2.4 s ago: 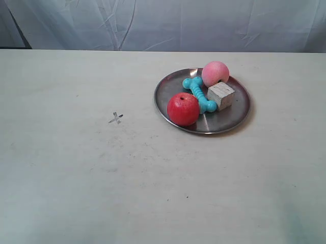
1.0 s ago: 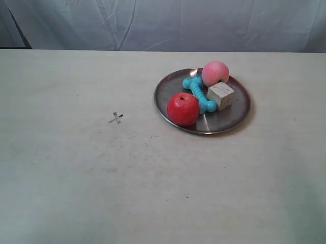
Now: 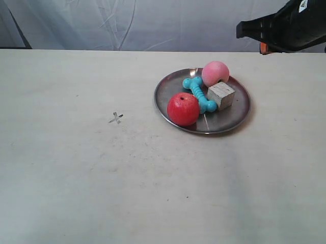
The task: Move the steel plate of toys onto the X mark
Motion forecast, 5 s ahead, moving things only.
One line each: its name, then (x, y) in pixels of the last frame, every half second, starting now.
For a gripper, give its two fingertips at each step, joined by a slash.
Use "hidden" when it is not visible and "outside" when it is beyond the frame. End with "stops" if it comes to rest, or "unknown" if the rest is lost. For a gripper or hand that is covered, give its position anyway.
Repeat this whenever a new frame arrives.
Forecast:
round steel plate: (203, 101) (203, 101) (203, 101) (203, 101) (203, 101) (203, 101) (203, 101) (202, 101) (201, 100) (199, 98) (196, 97)
pink toy peach: (215, 74) (215, 74) (215, 74) (215, 74) (215, 74) (215, 74) (215, 74) (215, 74) (214, 73) (213, 71) (210, 69)
turquoise toy bone: (199, 95) (199, 95) (199, 95) (199, 95) (199, 95) (199, 95) (199, 95) (199, 95) (198, 94) (197, 91) (194, 90)
wooden cube: (221, 96) (221, 96) (221, 96) (221, 96) (221, 96) (221, 96) (221, 96) (221, 96) (220, 95) (218, 93) (216, 91)
robot's left gripper: outside outside outside (73, 59)/(74, 59) (149, 64)/(150, 64) (147, 91)/(148, 90) (137, 98)/(149, 89) (152, 103)/(164, 93) (161, 103)/(172, 94) (165, 100)/(166, 98) (164, 102)/(166, 100)
robot's right gripper: (264, 49)/(264, 49) (259, 59)/(259, 59) (246, 62)/(246, 62) (255, 47)/(256, 47) (251, 91)/(251, 91) (255, 93)/(255, 93) (254, 90)/(267, 99) (248, 103)/(259, 113) (235, 104)/(244, 113) (239, 111)/(240, 111) (239, 109)/(240, 109)

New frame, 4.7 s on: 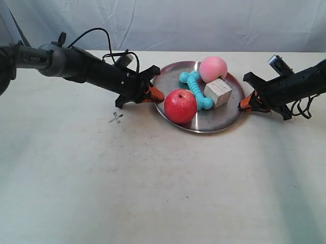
round steel plate: (198, 97) (195, 97) (178, 91) (145, 96) (118, 109) (106, 120) (104, 124) (101, 125) (99, 129) (96, 129) (96, 129)
red toy apple: (180, 106) (176, 106) (157, 99) (121, 103) (91, 121) (78, 137) (77, 142) (74, 143) (69, 141) (62, 138) (62, 138)
pink toy peach: (213, 70) (208, 68) (193, 60) (164, 65) (135, 75) (121, 84) (120, 89) (118, 91) (119, 96) (121, 98) (122, 99)
turquoise toy bone: (196, 90) (192, 89) (176, 84) (144, 89) (117, 102) (104, 113) (102, 117) (100, 118) (99, 122) stops
wooden cube: (218, 93) (214, 90) (198, 85) (166, 90) (139, 100) (125, 110) (124, 114) (122, 116) (120, 121) (116, 125) (116, 125)
small wooden die: hidden hidden (164, 87) (134, 93) (106, 108) (93, 121) (91, 125) (88, 126) (86, 127) (82, 126) (82, 126)
robot's left gripper: (165, 100)/(166, 98) (159, 102)/(161, 100) (144, 95)/(146, 93) (106, 96)/(109, 94) (65, 121)/(71, 117) (59, 135)/(64, 132) (56, 136)/(61, 134) (48, 138)/(60, 133) (37, 137)/(50, 132) (28, 123)/(40, 119) outside
robot's right gripper: (239, 111)/(240, 112) (236, 104)/(237, 105) (223, 97)/(224, 98) (189, 105)/(191, 106) (157, 115)/(160, 116) (152, 123)/(154, 124) (151, 127)/(153, 128) (143, 128)/(156, 132) (144, 130)/(158, 134) (151, 121)/(166, 123) (196, 59)/(197, 59)

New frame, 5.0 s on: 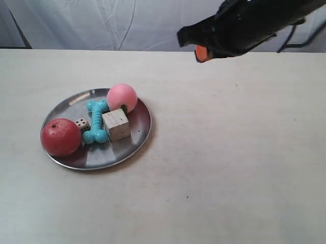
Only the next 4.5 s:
robot's right gripper: (196, 59)/(197, 59) (286, 77)/(286, 77) (315, 96)/(315, 96) (311, 99)/(311, 99) (311, 99)/(311, 99) outside outside outside stops

